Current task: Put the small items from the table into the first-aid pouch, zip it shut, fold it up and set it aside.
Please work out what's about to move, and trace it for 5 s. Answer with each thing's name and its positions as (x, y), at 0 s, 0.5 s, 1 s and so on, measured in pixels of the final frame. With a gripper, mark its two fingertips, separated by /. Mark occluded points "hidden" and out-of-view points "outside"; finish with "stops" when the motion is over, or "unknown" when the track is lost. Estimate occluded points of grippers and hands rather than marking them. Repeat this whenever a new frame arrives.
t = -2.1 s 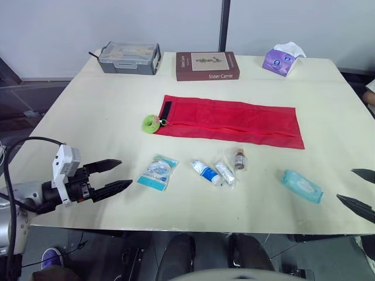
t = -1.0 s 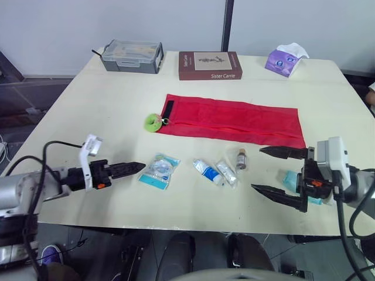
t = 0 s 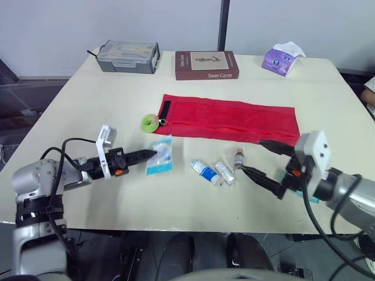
red first-aid pouch: (229, 122) (229, 122) (229, 122) (229, 122) (229, 122) (229, 122) (229, 122) (229, 122) (232, 125) (237, 129) (235, 130)
clear and blue flat packet: (159, 156) (204, 123) (222, 132) (241, 141) (261, 147) (284, 149) (307, 150) (315, 151) (279, 143) (220, 131) (204, 146)
left gripper: (155, 152)/(157, 153) (198, 121)/(200, 123) (173, 125)/(181, 131) (148, 129)/(161, 138) (140, 129)/(153, 140) (155, 125)/(164, 134) (170, 121)/(175, 127) (180, 120)/(184, 123) (187, 126)/(190, 127) (194, 135)/(196, 137) (194, 137)/(196, 139)
right gripper: (258, 142)/(239, 166) (221, 135)/(204, 137) (235, 140)/(224, 141) (249, 145)/(243, 146) (266, 148)/(264, 149) (289, 150)/(287, 151) (312, 151)/(310, 152) (320, 152)/(318, 153) (283, 144)/(281, 146) (223, 131)/(221, 132) (206, 145)/(203, 147)

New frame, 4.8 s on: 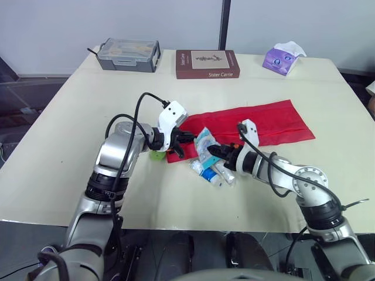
red first-aid pouch: (236, 130) (233, 130) (221, 127) (211, 124) (211, 125) (206, 129) (197, 129) (200, 127) (204, 131) (207, 141) (210, 142)
clear and blue flat packet: (208, 148) (197, 144) (190, 141) (185, 141) (176, 143) (169, 142) (150, 132) hidden hidden hidden hidden
bandage roll with blue label: (207, 173) (205, 175) (204, 176) (205, 176) (206, 177) (209, 179) stops
small brown bottle in clear bag: hidden hidden hidden hidden hidden (239, 159) (239, 159) (241, 159) (242, 159) (244, 174) hidden
left gripper: (195, 136)/(196, 138) (194, 139)/(196, 141) (188, 140)/(190, 143) (184, 141)/(186, 143) (183, 142)/(185, 145) (175, 147)/(177, 149) (159, 132)/(160, 141) (184, 127)/(190, 139) (199, 134)/(202, 138) (202, 143)/(204, 145) (206, 143)/(207, 145)
right gripper: (209, 147)/(207, 149) (200, 143)/(198, 145) (207, 140)/(200, 146) (203, 145)/(197, 152) (183, 143)/(180, 147) (212, 133)/(204, 151) (273, 135)/(260, 167) (306, 122)/(289, 161) (307, 127)/(289, 163) (236, 158)/(224, 190) (215, 167)/(202, 185)

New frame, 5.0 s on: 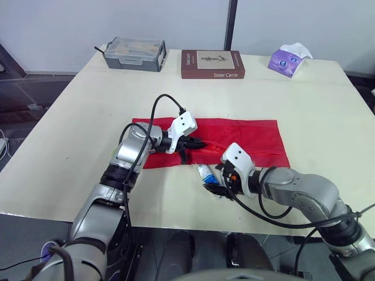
red first-aid pouch: (210, 142) (211, 142) (211, 142) (210, 142) (210, 142) (210, 142) (211, 143) (212, 143) (212, 144) (204, 143) (199, 148)
clear and blue flat packet: hidden (157, 141) (157, 141) (156, 143) (156, 143) (155, 144) (156, 144) (156, 145) (156, 145) (149, 147) (149, 158)
bandage roll with blue label: (209, 179) (210, 179) (213, 168) (216, 173) (215, 194) (215, 194) (217, 188) (220, 181) (213, 161) (207, 153) (206, 144)
right gripper: (215, 167)/(202, 185) (212, 176)/(209, 179) (216, 161)/(214, 164) (220, 159)/(217, 162) (223, 169)/(218, 175) (219, 185)/(210, 199) (222, 182)/(216, 192) (225, 180)/(221, 184) (215, 159)/(212, 162) (210, 151)/(207, 154) (213, 145)/(210, 148)

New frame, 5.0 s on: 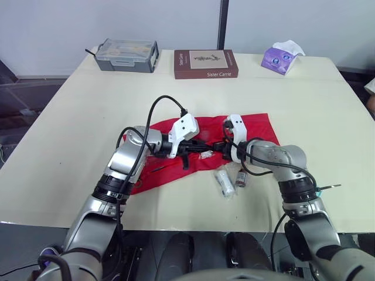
red first-aid pouch: (199, 148) (196, 148) (197, 145) (200, 142) (207, 140) (219, 142) (218, 143) (217, 143) (218, 143) stops
clear and blue flat packet: (149, 158) (152, 162) (153, 159) (153, 151) (157, 145) (168, 143) (167, 141) (166, 141) (166, 142) (167, 144) (170, 146)
bandage roll with blue label: (206, 144) (205, 142) (205, 139) (205, 135) (210, 134) (221, 136) (219, 136) (219, 136) (219, 137) (221, 136) (224, 136)
white wrapped gauze roll: (226, 183) (227, 185) (229, 185) (230, 185) (231, 185) (231, 185) (231, 185) (233, 185) (232, 178) (232, 163) (232, 155)
left gripper: (210, 146)/(212, 149) (205, 146)/(207, 148) (202, 145)/(204, 147) (202, 142)/(204, 144) (206, 141)/(208, 143) (217, 144)/(219, 145) (214, 144)/(216, 146) (213, 144)/(215, 146) (214, 145)/(216, 147) (218, 145)/(220, 147) (223, 145)/(225, 147)
right gripper: (213, 145)/(210, 148) (214, 150)/(210, 153) (238, 152)/(232, 161) (279, 151)/(269, 170) (298, 155)/(285, 181) (282, 167)/(268, 194) (240, 175)/(223, 190) (237, 179)/(220, 190) (238, 180)/(230, 185) (237, 167)/(231, 170) (235, 159)/(230, 163)

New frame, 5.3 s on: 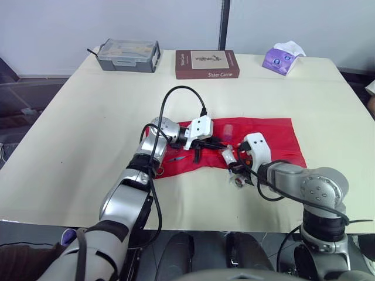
red first-aid pouch: (223, 145) (223, 144) (223, 144) (222, 146) (220, 148) (218, 146) (219, 145) (215, 141) (215, 139) (218, 140) (219, 142)
clear and blue flat packet: (173, 148) (172, 149) (172, 152) (172, 154) (171, 157) (170, 157) (171, 156) (166, 150) (166, 139) stops
bandage roll with blue label: (227, 136) (230, 134) (226, 134) (222, 137) (220, 139) (217, 137) (218, 136) (214, 135) stops
white wrapped gauze roll: (230, 159) (239, 149) (235, 148) (230, 146) (231, 143) (229, 142) (228, 136) (223, 136) (224, 135) (226, 136) (226, 138)
left gripper: (226, 146)/(227, 148) (224, 147)/(226, 148) (225, 148)/(227, 150) (226, 151)/(227, 153) (226, 152)/(228, 153) (222, 150)/(224, 152) (223, 150)/(224, 152) (214, 148)/(216, 149) (212, 142)/(214, 144) (211, 134)/(213, 145) (212, 133)/(218, 146)
right gripper: (234, 163)/(229, 167) (241, 152)/(236, 154) (237, 151)/(232, 153) (233, 151)/(228, 153) (232, 146)/(228, 149) (246, 150)/(237, 158) (236, 143)/(232, 146) (259, 144)/(247, 162) (280, 149)/(263, 178) (281, 157)/(263, 185) (287, 158)/(268, 187)

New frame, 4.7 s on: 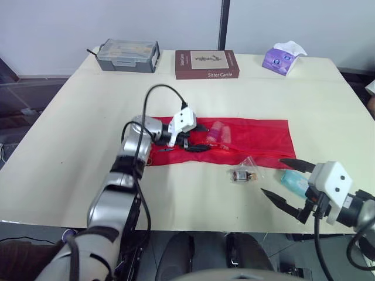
red first-aid pouch: (219, 142) (219, 142) (215, 132) (214, 133) (213, 134) (214, 134) (216, 134) (219, 135) (220, 137) (219, 136) (213, 136)
clear and blue flat packet: (166, 138) (167, 136) (166, 126) (165, 126) (163, 126) (164, 125) (165, 125) (167, 128) (168, 129) (167, 135) (164, 141)
bandage roll with blue label: (214, 133) (214, 134) (212, 124) (210, 125) (209, 126) (210, 125) (213, 125) (216, 128) (217, 128) (216, 129) (212, 129)
white wrapped gauze roll: (226, 138) (227, 138) (221, 129) (220, 130) (219, 131) (220, 132) (223, 132) (227, 134) (228, 134) (228, 133) (224, 131)
small brown bottle in clear bag: (244, 176) (244, 176) (246, 176) (246, 176) (246, 176) (246, 176) (243, 173) (228, 153) (229, 154) (234, 151) (235, 147)
left gripper: (209, 130)/(212, 148) (214, 135)/(222, 145) (208, 128)/(210, 131) (203, 129)/(206, 132) (199, 131)/(201, 133) (197, 130)/(199, 132) (200, 132)/(202, 133) (205, 134)/(206, 136) (206, 135)/(208, 137) (207, 137)/(209, 139) (208, 141)/(209, 143)
right gripper: (278, 160)/(260, 188) (293, 157)/(273, 186) (291, 156)/(272, 186) (278, 156)/(262, 187) (265, 157)/(251, 187) (252, 158)/(242, 188) (249, 167)/(245, 182) (233, 157)/(229, 162) (232, 159)/(227, 163) (235, 156)/(230, 159) (236, 151)/(231, 154)

